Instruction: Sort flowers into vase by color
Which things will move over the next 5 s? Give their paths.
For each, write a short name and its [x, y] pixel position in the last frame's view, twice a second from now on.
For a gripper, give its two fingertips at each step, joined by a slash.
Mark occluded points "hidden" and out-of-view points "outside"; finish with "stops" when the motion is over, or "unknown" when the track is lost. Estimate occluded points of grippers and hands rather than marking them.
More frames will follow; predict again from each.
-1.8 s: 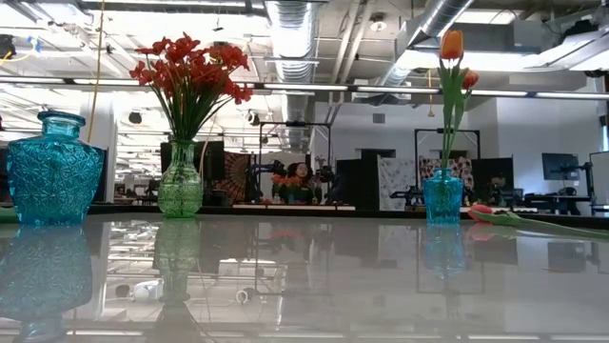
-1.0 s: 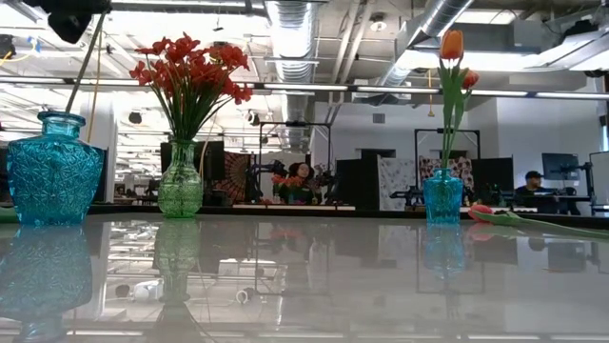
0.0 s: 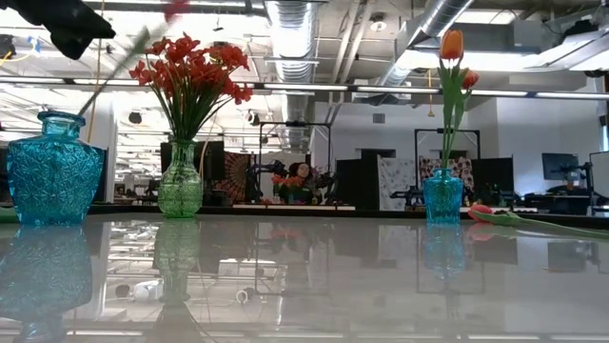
red tulip: [116, 71] [109, 72] [102, 74] stops
robot's left gripper: [113, 36]/[110, 32] [103, 36]/[97, 26] [24, 65]/[16, 50] outside outside outside outside outside outside outside outside

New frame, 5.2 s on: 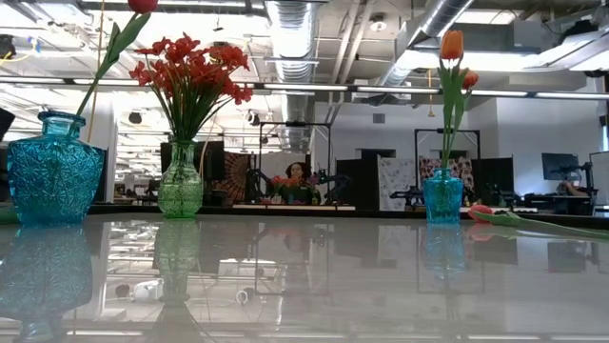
red tulip: [99, 74] [105, 76] [124, 80] [148, 85] stops
red tulip: [8, 215] [28, 197] [54, 169] [97, 116] [120, 92] [101, 111] [94, 100] [98, 83] [87, 70] [76, 56] [45, 53]
large blue glass vase: [55, 171] [63, 172] [86, 173] [114, 174] stops
robot's left gripper: outside outside outside [38, 91]/[38, 91] [102, 63]/[102, 63] [34, 75]/[34, 75] [35, 44]/[35, 44] [8, 26]/[8, 26] [28, 20]/[28, 20] outside outside

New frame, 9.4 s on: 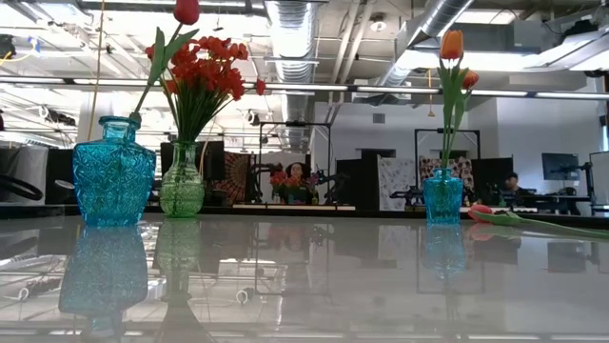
red tulip: hidden hidden hidden hidden hidden [133, 21] [149, 42] [151, 67] [152, 79] [146, 77] [142, 74]
robot's left gripper: outside outside outside outside outside outside [159, 42]/[159, 42] [152, 73]/[152, 73] [150, 84]/[149, 82] [135, 78]/[128, 72] [104, 50]/[100, 39]

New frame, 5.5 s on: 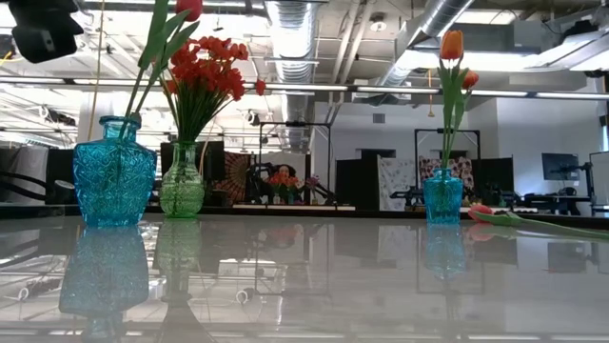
red tulip: [533, 223] [533, 223] [533, 223] [527, 223] [521, 205] [506, 117] [491, 42] hidden hidden hidden hidden
robot's left gripper: [78, 31]/[72, 14] [80, 43]/[73, 27] [78, 45]/[74, 28] [82, 47]/[81, 30] [92, 51]/[96, 35] [73, 35]/[70, 16] [77, 18]/outside outside outside outside outside
robot's right gripper: outside [513, 142]/[542, 154] [517, 221]/[546, 224] [549, 236]/[553, 236] [537, 218]/[537, 219] [511, 116]/[512, 116] [480, 29]/[480, 29] outside outside outside outside

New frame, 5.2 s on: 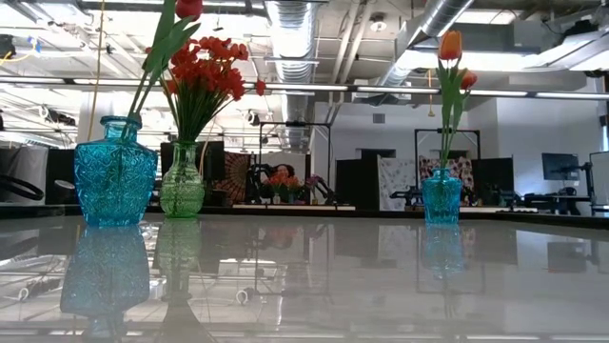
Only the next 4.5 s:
red tulip: hidden hidden hidden hidden hidden hidden hidden hidden [131, 35] [139, 48]
robot's left gripper: outside outside outside outside outside outside outside outside [161, 14]/[161, 14] [154, 27]/[154, 27]

